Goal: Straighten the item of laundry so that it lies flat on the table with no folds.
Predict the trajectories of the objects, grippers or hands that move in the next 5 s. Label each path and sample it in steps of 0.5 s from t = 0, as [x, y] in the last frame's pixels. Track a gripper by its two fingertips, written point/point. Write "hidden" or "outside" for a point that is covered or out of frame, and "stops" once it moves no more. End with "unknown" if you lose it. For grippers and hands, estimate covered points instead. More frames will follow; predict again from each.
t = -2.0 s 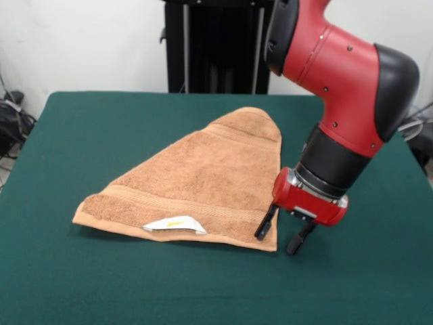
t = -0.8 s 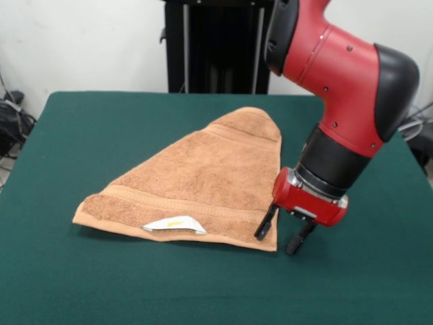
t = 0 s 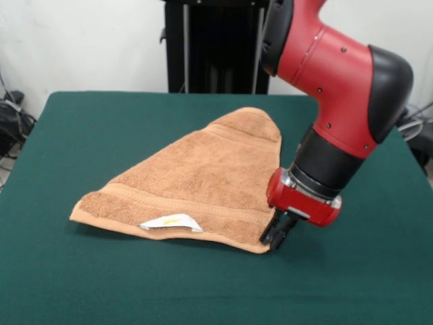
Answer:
orange towel: [200, 186] [200, 185] [200, 185] [203, 186] [208, 186] [211, 186] [224, 192] [242, 204] [262, 220] [269, 227] [269, 227]
gripper: [276, 250]/[266, 246] [267, 247]/[267, 247] [268, 246]/[268, 246] [275, 242]/[275, 242] [291, 221]/[291, 221] [293, 218]/[293, 218] [320, 208]/[320, 208] [347, 184]/[347, 184] [375, 161]/[375, 161] [390, 149]/[390, 149] [383, 157]/[383, 157]

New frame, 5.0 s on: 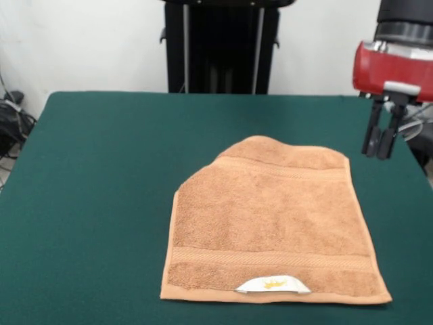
gripper: [382, 158]/[382, 158] [335, 175]/[335, 175] [270, 170]/[270, 170] [205, 144]/[205, 144] [184, 143]/[184, 143] [180, 140]/[180, 140] [123, 107]/[123, 107] [88, 96]/[88, 96] [72, 96]/[72, 96] [68, 96]/[68, 96] [78, 103]/[78, 103]

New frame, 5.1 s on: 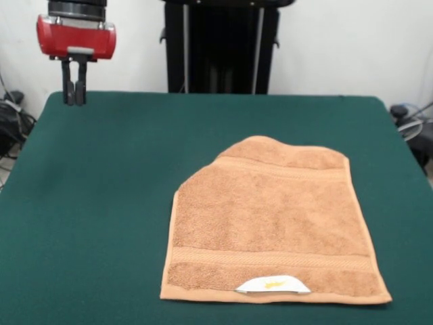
gripper: [79, 104]/[79, 104] [88, 112]/[88, 112] [112, 117]/[112, 117] [140, 117]/[140, 117] [146, 111]/[146, 111] [175, 121]/[175, 121] [202, 134]/[202, 134] [179, 134]/[179, 134] [169, 143]/[169, 143] [175, 150]/[175, 150] [171, 149]/[171, 149]

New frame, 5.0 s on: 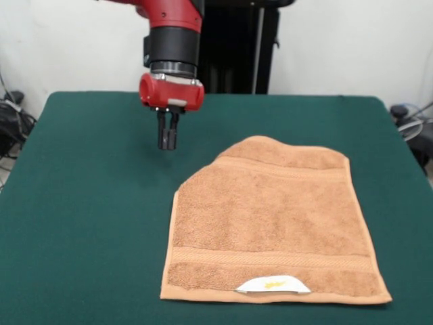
gripper: [171, 149]/[171, 149] [171, 150]/[171, 150] [178, 155]/[178, 155] [175, 153]/[175, 153] [167, 150]/[167, 150] [168, 148]/[168, 148] [202, 138]/[202, 138] [227, 118]/[227, 118] [223, 120]/[223, 120] [223, 129]/[223, 129] [226, 131]/[226, 131]

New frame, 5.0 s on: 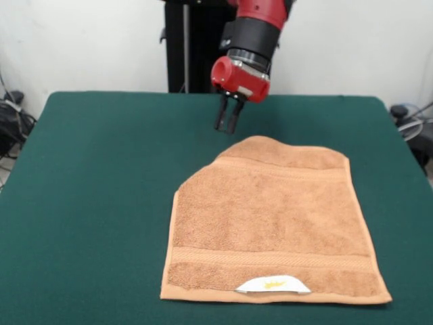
gripper: [226, 131]/[226, 131] [229, 130]/[212, 124] [229, 124]/[214, 116] [223, 119]/[209, 112] [217, 122]/[204, 116] [211, 125]/[198, 119] [208, 128]/[195, 121] [215, 129]/[202, 122] [226, 131]/[212, 123] [231, 135]/[217, 127] [234, 138]/[220, 132]

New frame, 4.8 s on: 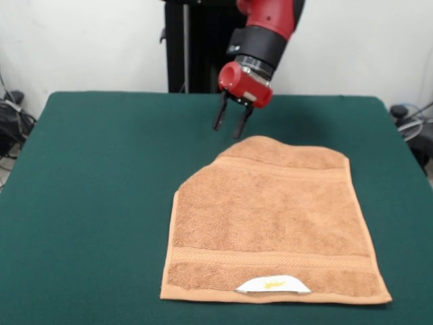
gripper: [235, 137]/[221, 131] [235, 139]/[221, 133] [239, 141]/[225, 135] [239, 141]/[225, 136] [242, 143]/[228, 137] [247, 144]/[234, 137] [243, 143]/[230, 137] [239, 136]/[226, 130] [240, 132]/[227, 126] [242, 134]/[230, 129] [242, 135]/[230, 129]

